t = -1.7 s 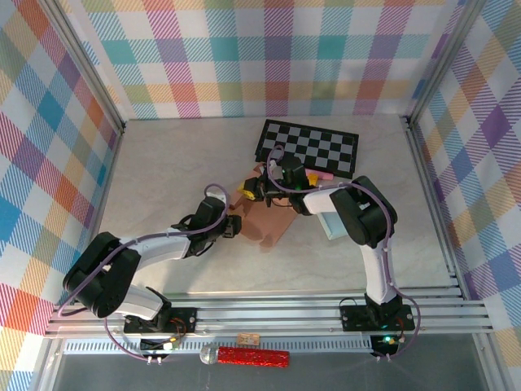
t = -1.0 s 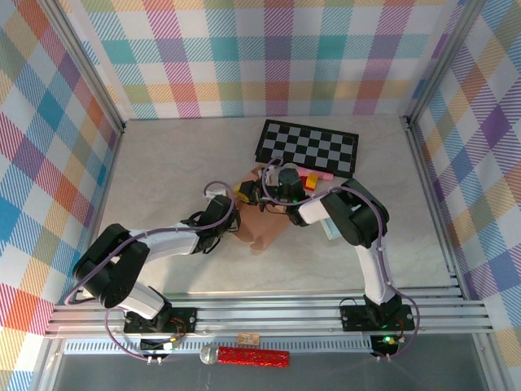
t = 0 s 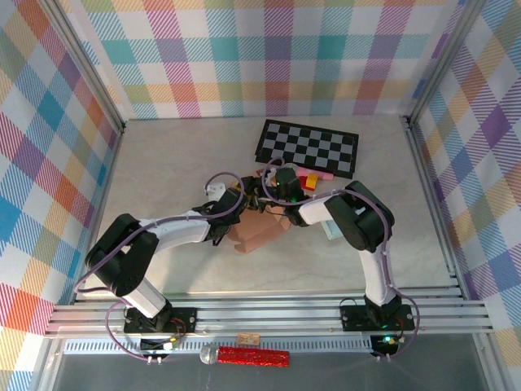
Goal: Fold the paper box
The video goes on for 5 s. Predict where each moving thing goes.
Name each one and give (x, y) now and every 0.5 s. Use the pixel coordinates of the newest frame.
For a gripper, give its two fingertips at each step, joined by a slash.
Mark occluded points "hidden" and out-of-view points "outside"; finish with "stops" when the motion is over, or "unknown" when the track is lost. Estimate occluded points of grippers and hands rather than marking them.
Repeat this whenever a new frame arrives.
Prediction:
salmon-pink paper box: (260, 209) (258, 200) (256, 191) (262, 185) (265, 182) (265, 185) stops
robot's left gripper: (223, 209)/(223, 209) (220, 195)/(221, 195) (220, 193)/(220, 193) (237, 191)/(237, 191) stops
robot's right gripper: (233, 187)/(235, 196) (250, 158)/(259, 176) (268, 136)/(282, 150) (304, 138)/(309, 144) (298, 149)/(301, 155) (293, 155)/(296, 159) (290, 161)/(295, 163) (283, 165)/(289, 166) (278, 168)/(285, 167) (282, 167)/(282, 167) (280, 163)/(285, 161)

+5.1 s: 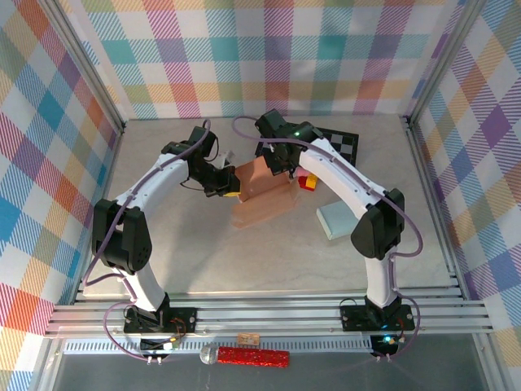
salmon-pink paper box: (265, 187) (270, 187) (268, 191) (271, 192) (268, 193) (266, 199) (265, 209) (265, 220) stops
robot's left gripper: (240, 193)/(240, 193) (244, 193)/(244, 193) (242, 193)/(242, 193) (243, 192)/(243, 192) (240, 193)/(240, 193) (241, 195)/(241, 195) (240, 202)/(241, 202) (242, 220)/(243, 220) (243, 216)/(246, 215) stops
robot's right gripper: (281, 163)/(285, 161) (287, 161)/(288, 160) (289, 173)/(296, 170) (291, 170)/(292, 170) (283, 175)/(293, 171) (282, 170)/(293, 166) (285, 177)/(286, 177) (286, 198)/(287, 198) stops

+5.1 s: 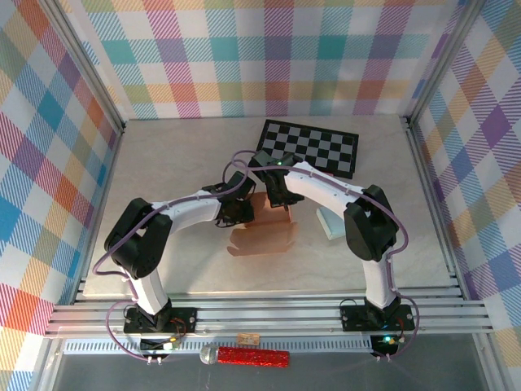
salmon-pink paper box: (265, 221) (260, 219) (261, 221) (261, 222) (264, 223) (263, 222) (262, 215) (260, 217) (254, 218) stops
robot's left gripper: (242, 217)/(247, 216) (233, 213)/(243, 211) (236, 207)/(244, 205) (241, 207)/(242, 207) (235, 209)/(245, 207) (236, 207)/(246, 205) (225, 193)/(235, 190) (196, 203)/(203, 199) (228, 222)/(232, 218) (231, 214)/(235, 210) (231, 212)/(234, 209)
robot's right gripper: (288, 199)/(289, 199) (286, 200)/(287, 200) (287, 201)/(288, 201) (286, 201)/(287, 201) (287, 203)/(289, 203) (287, 204)/(288, 204) (289, 206)/(290, 206) (287, 229)/(288, 229) (269, 238)/(271, 241) (267, 215)/(278, 228) (249, 201)/(266, 207)

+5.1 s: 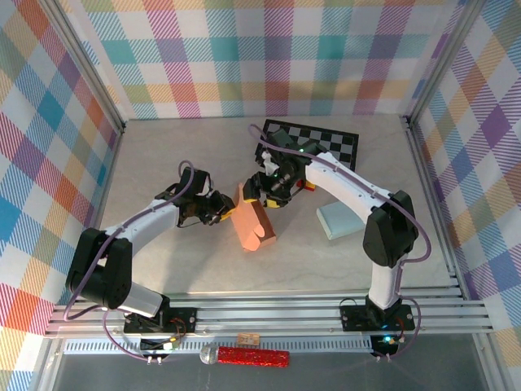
salmon-pink paper box: (252, 219) (252, 219) (254, 220) (271, 219) (270, 218) (270, 218) (270, 219) (270, 221) (270, 219) (269, 215) (269, 213)
robot's left gripper: (231, 213)/(234, 209) (230, 213)/(234, 210) (221, 204)/(228, 199) (214, 210)/(222, 207) (214, 219)/(223, 217) (227, 214)/(237, 217) (227, 209)/(237, 211) (226, 218)/(236, 222) (235, 214)/(244, 218) (238, 207)/(246, 210) (243, 208)/(245, 209)
robot's right gripper: (246, 201)/(263, 206) (241, 206)/(252, 208) (250, 200)/(251, 200) (274, 196)/(274, 197) (269, 182)/(273, 194) (283, 156)/(299, 166) (304, 198)/(319, 195) (304, 208)/(319, 201) (294, 209)/(308, 199) (291, 200)/(301, 193) (290, 203)/(295, 199)

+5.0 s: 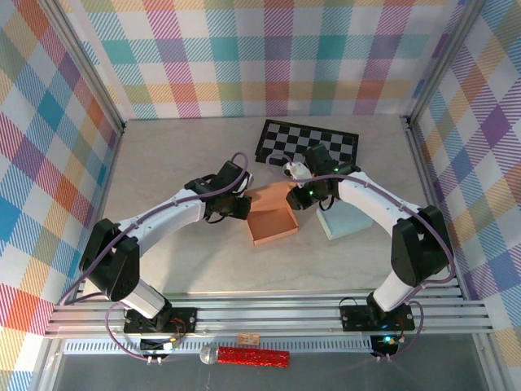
salmon-pink paper box: (269, 213) (265, 206) (261, 199) (262, 197) (263, 197) (264, 197) (264, 199) (262, 206) (261, 210) (262, 217) (262, 221)
robot's left gripper: (243, 208)/(245, 209) (242, 201)/(242, 201) (235, 189)/(236, 189) (237, 191)/(237, 191) (238, 190)/(238, 190) (239, 189)/(239, 189) (240, 190)/(241, 190) (242, 192)/(244, 192) (240, 200)/(245, 200) (237, 213)/(246, 212) (241, 218)/(249, 217)
robot's right gripper: (290, 203)/(295, 199) (289, 199)/(290, 198) (278, 192)/(280, 191) (271, 202)/(283, 201) (276, 188)/(296, 195) (287, 162)/(298, 174) (278, 176)/(287, 186) (278, 193)/(285, 200) (278, 195)/(284, 201) (278, 198)/(284, 203) (278, 201)/(284, 205)

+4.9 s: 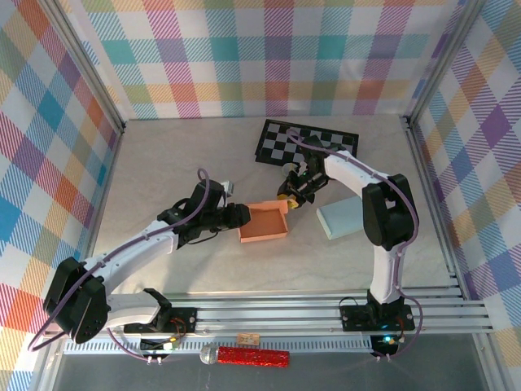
salmon-pink paper box: (262, 221) (260, 222) (257, 223) (257, 223) (257, 223) (257, 225) (256, 225) (254, 227) stops
robot's left gripper: (241, 217)/(249, 215) (238, 224)/(246, 223) (229, 235)/(238, 236) (226, 222)/(236, 222) (203, 199)/(214, 186) (230, 206)/(238, 194) (227, 214)/(236, 201) (230, 215)/(236, 207) (229, 221)/(235, 214) (229, 221)/(235, 215) (229, 215)/(235, 209)
robot's right gripper: (278, 201)/(284, 205) (277, 203)/(283, 207) (275, 203)/(281, 207) (275, 203)/(281, 208) (275, 203)/(281, 207) (274, 203)/(279, 207) (274, 203)/(279, 208) (272, 208)/(277, 212) (271, 210)/(275, 213) (269, 210)/(274, 214) (268, 211)/(275, 218)

